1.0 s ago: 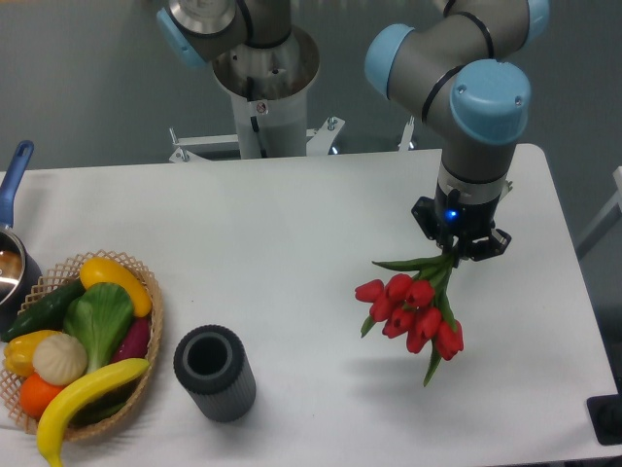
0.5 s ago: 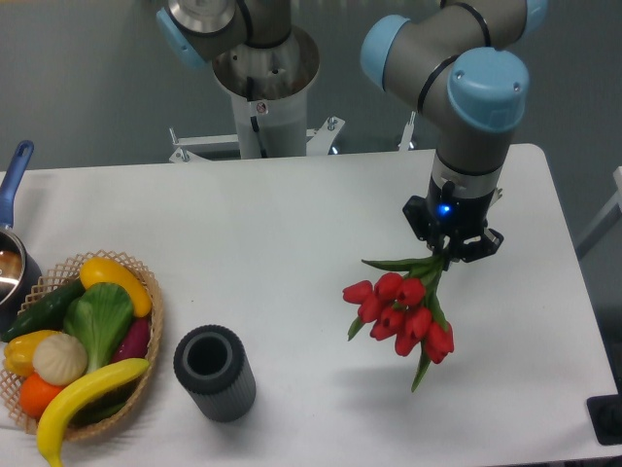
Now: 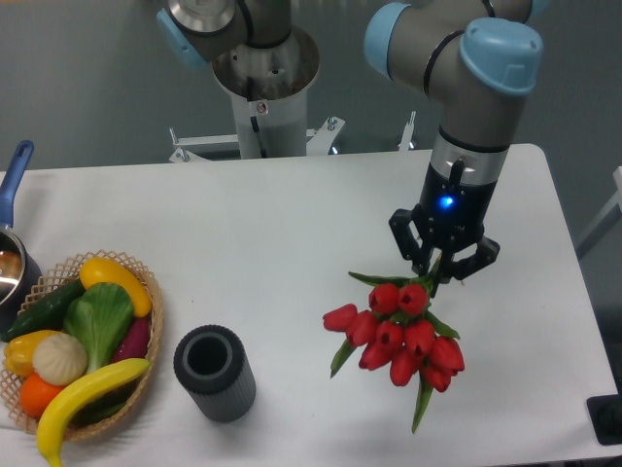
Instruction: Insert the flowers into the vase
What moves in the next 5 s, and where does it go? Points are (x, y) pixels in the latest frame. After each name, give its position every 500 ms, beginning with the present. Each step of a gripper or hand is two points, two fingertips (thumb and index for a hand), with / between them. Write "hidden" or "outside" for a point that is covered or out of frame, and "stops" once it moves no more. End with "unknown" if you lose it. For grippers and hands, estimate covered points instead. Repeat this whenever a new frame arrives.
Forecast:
red tulip bouquet: (401, 328) (366, 337) (319, 302) (275, 278) (225, 282) (182, 306) (162, 332) (150, 344) (146, 341) (162, 361) (173, 367)
gripper: (428, 286)/(428, 286) (378, 321)/(378, 321) (316, 309)/(316, 309) (283, 290)/(283, 290) (232, 303)/(232, 303) (193, 322)/(193, 322) (183, 338)/(183, 338) (174, 353)/(172, 351) (174, 349)/(171, 344) (195, 367)/(173, 329) (236, 356)/(199, 303)

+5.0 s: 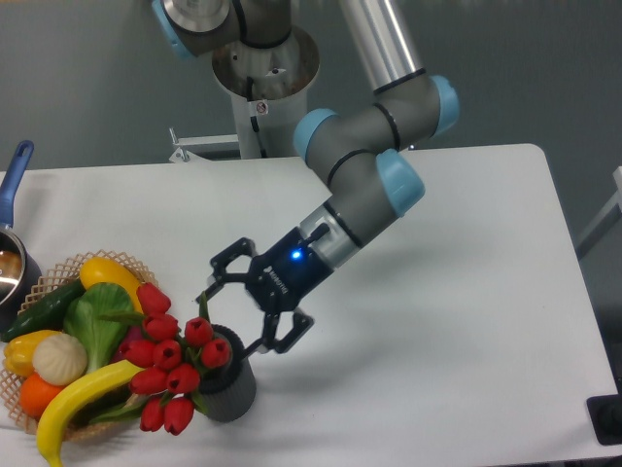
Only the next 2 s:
red tulip bouquet: (173, 367) (173, 366) (173, 366) (181, 313) (190, 261)
dark grey ribbed vase: (215, 374) (215, 374) (215, 374) (217, 328) (220, 283)
human hand: outside outside (209, 465)/(249, 452) (203, 391)/(251, 374) (196, 316)/(254, 296)
gripper: (236, 356)/(199, 303) (316, 332)/(269, 286) (412, 298)/(355, 262) (461, 288)/(402, 264) (474, 270)/(418, 252)

